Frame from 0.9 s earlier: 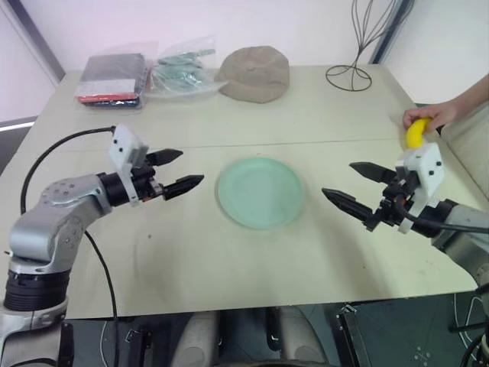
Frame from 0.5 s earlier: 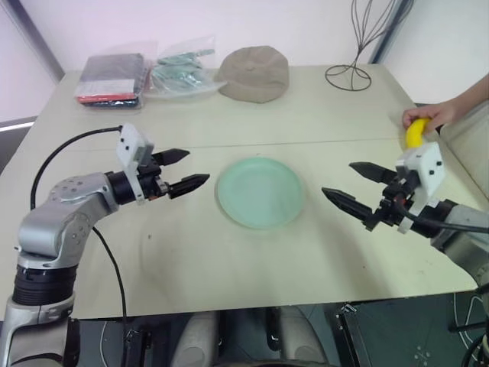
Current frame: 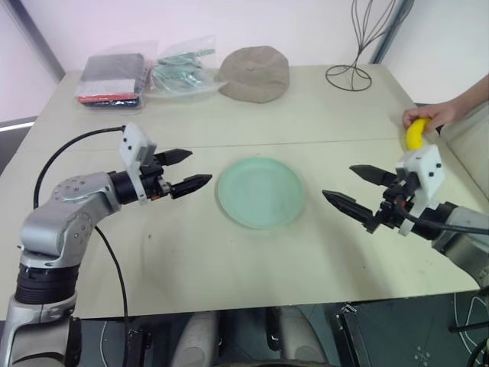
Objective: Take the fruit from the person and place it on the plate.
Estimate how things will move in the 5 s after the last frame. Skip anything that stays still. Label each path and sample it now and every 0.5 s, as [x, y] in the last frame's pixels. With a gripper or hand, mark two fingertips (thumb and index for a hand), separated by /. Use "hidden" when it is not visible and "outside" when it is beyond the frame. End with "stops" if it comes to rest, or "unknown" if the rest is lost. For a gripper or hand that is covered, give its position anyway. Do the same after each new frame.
yellow banana: [416, 135] [416, 135] [293, 115] [276, 148] [280, 150] [275, 148] [271, 147] [272, 149] [272, 157] [267, 170] [261, 184]
left gripper: [193, 152]/[212, 176] [193, 153]/[213, 177] [194, 153]/[214, 176] [194, 134]/[218, 150] [226, 137]/[247, 158] [247, 131]/[268, 158] [258, 130]/[276, 157] [263, 136]/[274, 151] [262, 146]/[269, 155] [257, 158]/[265, 167] [253, 171]/[260, 179]
right gripper: [349, 167]/[322, 191] [351, 168]/[323, 192] [353, 168]/[325, 192] [355, 158]/[325, 181] [352, 152]/[323, 175] [353, 151]/[323, 174] [354, 153]/[323, 175] [356, 154]/[324, 176] [357, 154]/[325, 176] stops
person's hand: [426, 130]/[406, 126] [426, 129]/[405, 126] [314, 122]/[301, 114] [292, 150]/[280, 141] [300, 151]/[285, 141] [295, 150]/[281, 140] [291, 149]/[277, 140] [291, 150]/[277, 141] [313, 138]/[298, 139] [355, 135]/[343, 133] [397, 131]/[388, 127]

